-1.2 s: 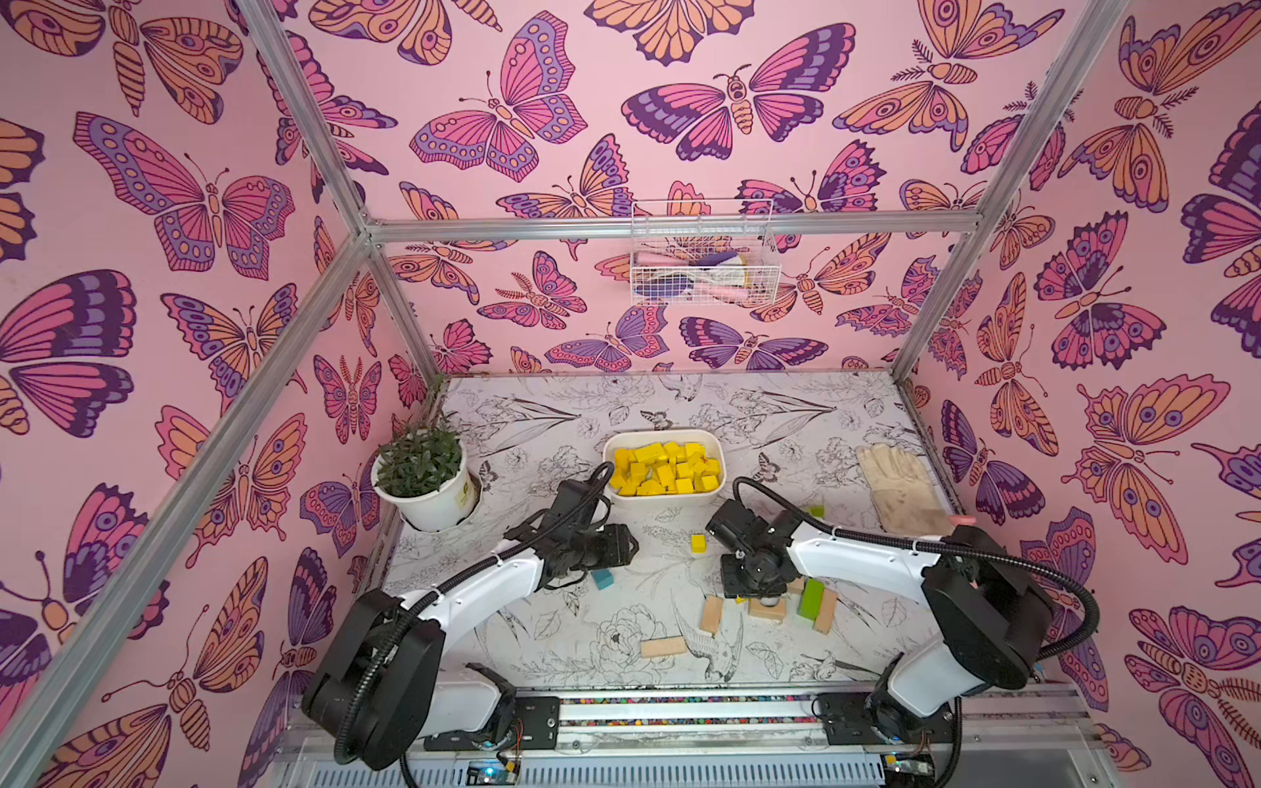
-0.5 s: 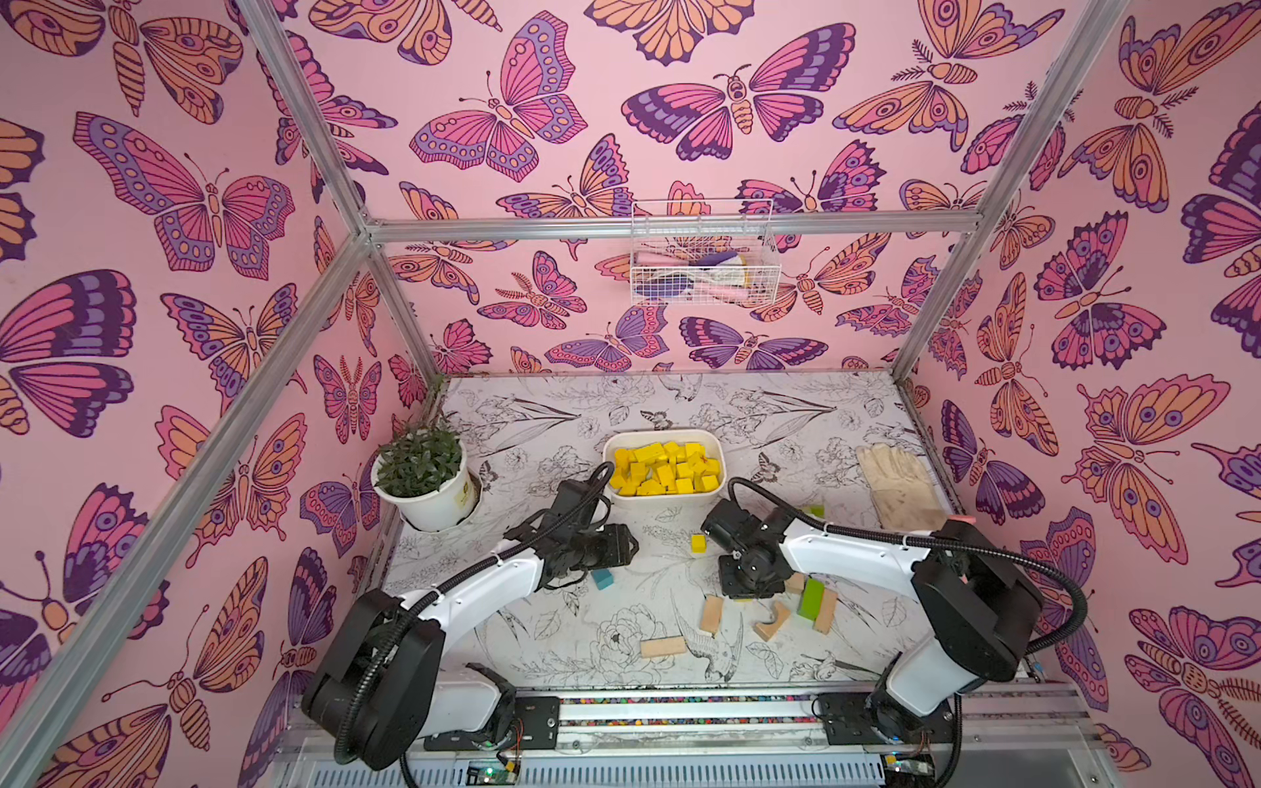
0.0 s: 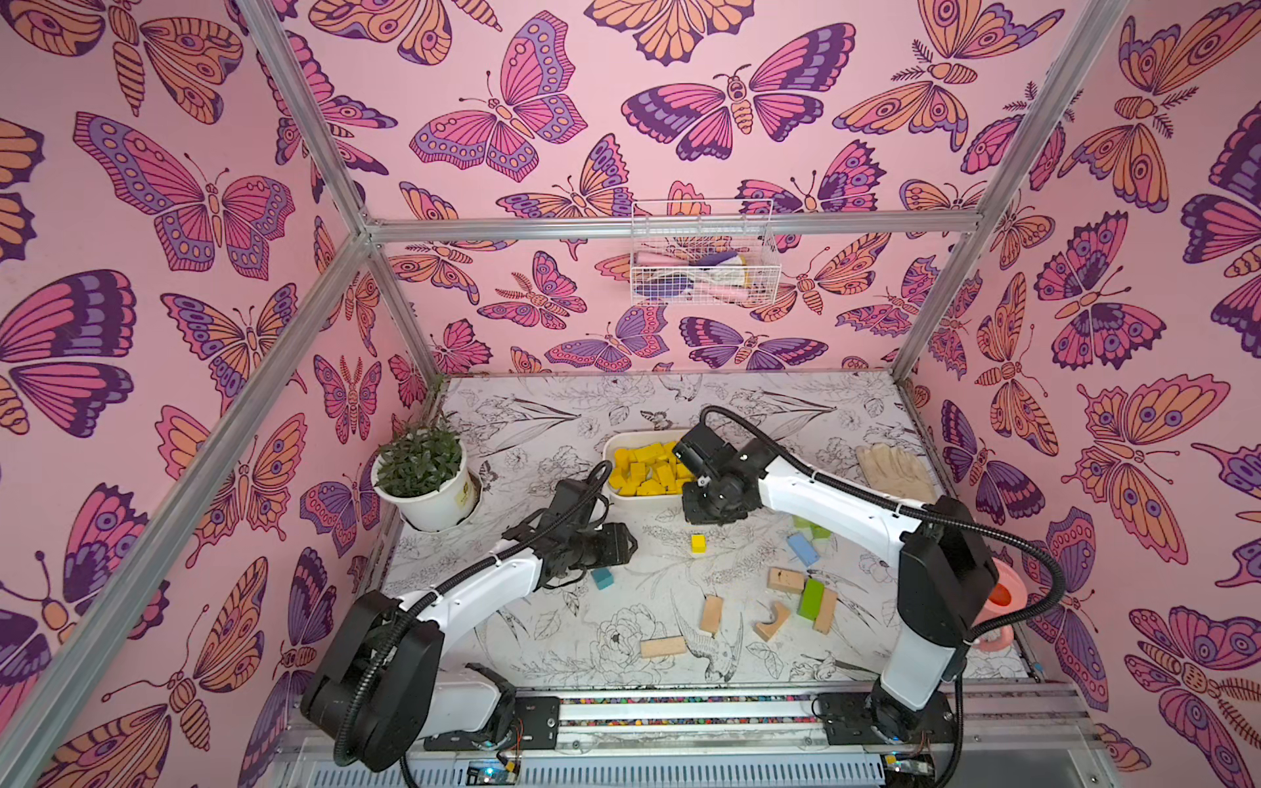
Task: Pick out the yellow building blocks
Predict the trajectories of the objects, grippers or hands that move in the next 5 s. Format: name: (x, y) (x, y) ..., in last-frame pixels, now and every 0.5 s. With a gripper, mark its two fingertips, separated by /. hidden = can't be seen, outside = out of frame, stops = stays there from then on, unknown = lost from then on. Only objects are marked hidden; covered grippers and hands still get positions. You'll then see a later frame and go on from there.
robot's left gripper: (613, 549)/(636, 545) (612, 549)/(635, 545) (613, 548)/(636, 544) (613, 548)/(636, 544) (613, 548)/(636, 544) (613, 548)/(636, 544) (613, 548)/(636, 544) (613, 548)/(636, 544) (584, 542)/(608, 535) (580, 543)/(604, 535) (557, 533)/(601, 520)
robot's right gripper: (692, 514)/(706, 514) (674, 464)/(688, 463) (670, 461)/(693, 461) (692, 483)/(716, 483) (687, 535)/(710, 534) (685, 545)/(706, 545) (691, 540)/(702, 540) (664, 484)/(676, 484) (639, 482)/(650, 482) (628, 488)/(646, 487) (679, 466)/(705, 464)

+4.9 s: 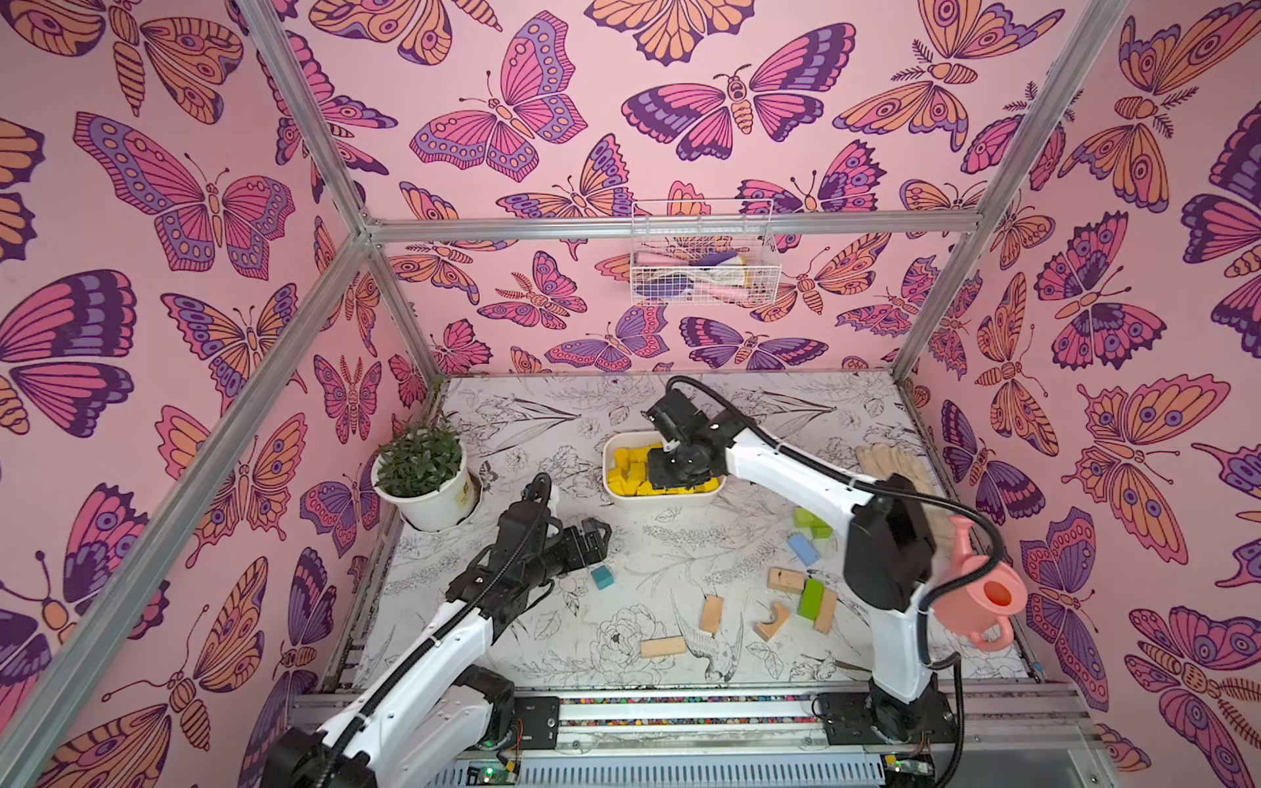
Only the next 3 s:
robot's left gripper: (567, 541)/(608, 528) (511, 503)/(563, 495) (496, 504)/(551, 503) (500, 499)/(551, 500) (480, 473)/(529, 469) (491, 480)/(539, 479) (497, 482)/(546, 482)
robot's right gripper: (650, 478)/(673, 475) (786, 478)/(842, 470) (826, 516)/(881, 514) (814, 491)/(866, 490) (828, 462)/(877, 467) (819, 473)/(866, 476) (819, 473)/(866, 476)

